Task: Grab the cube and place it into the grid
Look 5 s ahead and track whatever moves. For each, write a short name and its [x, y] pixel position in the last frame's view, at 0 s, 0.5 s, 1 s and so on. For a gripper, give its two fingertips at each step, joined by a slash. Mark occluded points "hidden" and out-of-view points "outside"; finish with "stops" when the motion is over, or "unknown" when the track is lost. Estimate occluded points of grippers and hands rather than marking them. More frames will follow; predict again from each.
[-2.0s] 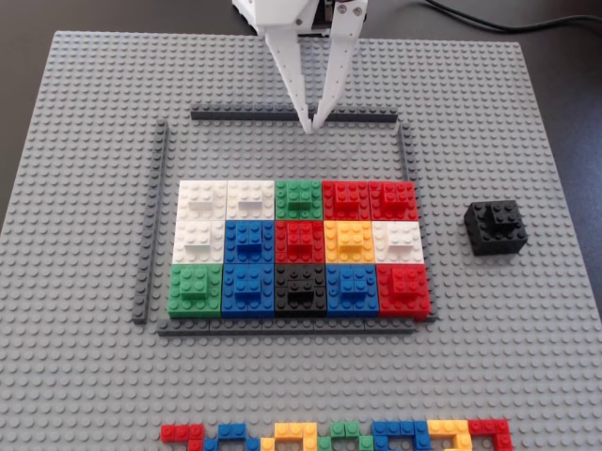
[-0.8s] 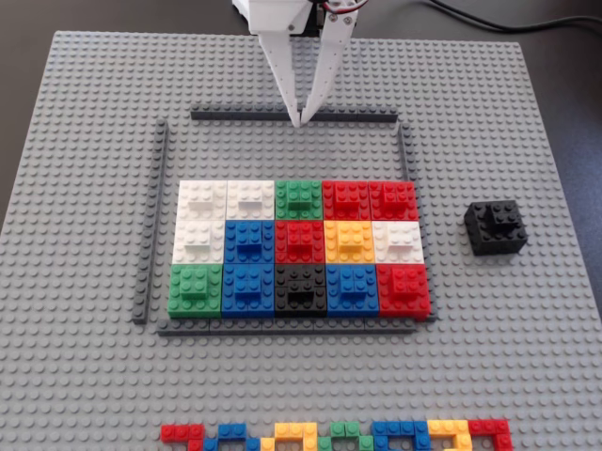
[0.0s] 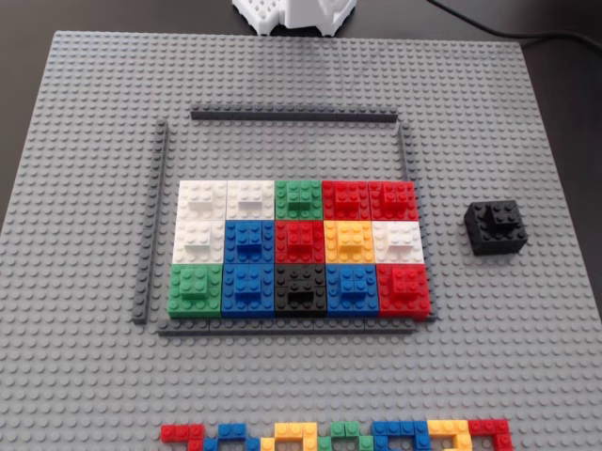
black lego cube: [496, 227] [496, 227] [496, 227] [496, 227] [496, 227] [496, 227] [496, 228] [495, 229] [494, 230] [489, 219] [466, 166]
white robot gripper: outside outside [494, 56]/[499, 53] [491, 148]/[499, 145] [484, 196]/[556, 187] [485, 210]/[572, 202] [488, 219]/[570, 211] [487, 221]/[547, 216] [486, 224]/[524, 220] [480, 212]/[513, 208] [455, 157]/[488, 150]

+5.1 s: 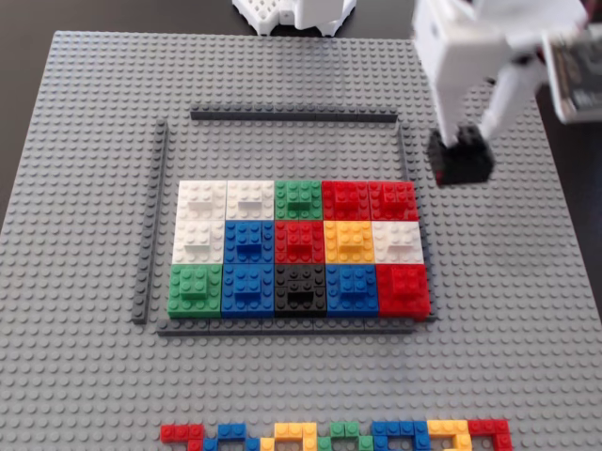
black lego cube: [461, 155] [388, 117] [371, 127] [372, 144] [381, 154] [382, 159] [384, 161] stops
white robot gripper: [450, 146]/[483, 138] [374, 103]/[409, 98] [358, 116]/[390, 113] [358, 134]/[390, 132] [367, 144]/[398, 142] [369, 152]/[399, 150] [371, 156]/[402, 154] [373, 160]/[406, 158] [374, 163]/[412, 161] [372, 163]/[427, 161] [371, 147]/[435, 145]

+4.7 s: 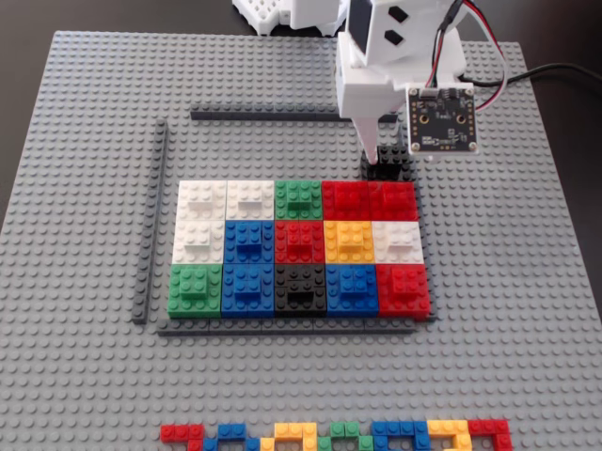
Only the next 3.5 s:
white robot gripper: [372, 163]/[432, 161] [371, 135]/[437, 134] [361, 52]/[367, 49] [319, 44]/[325, 41] [298, 101]/[305, 98] [299, 128]/[306, 124] [291, 126]/[297, 123] [291, 122]/[297, 119]

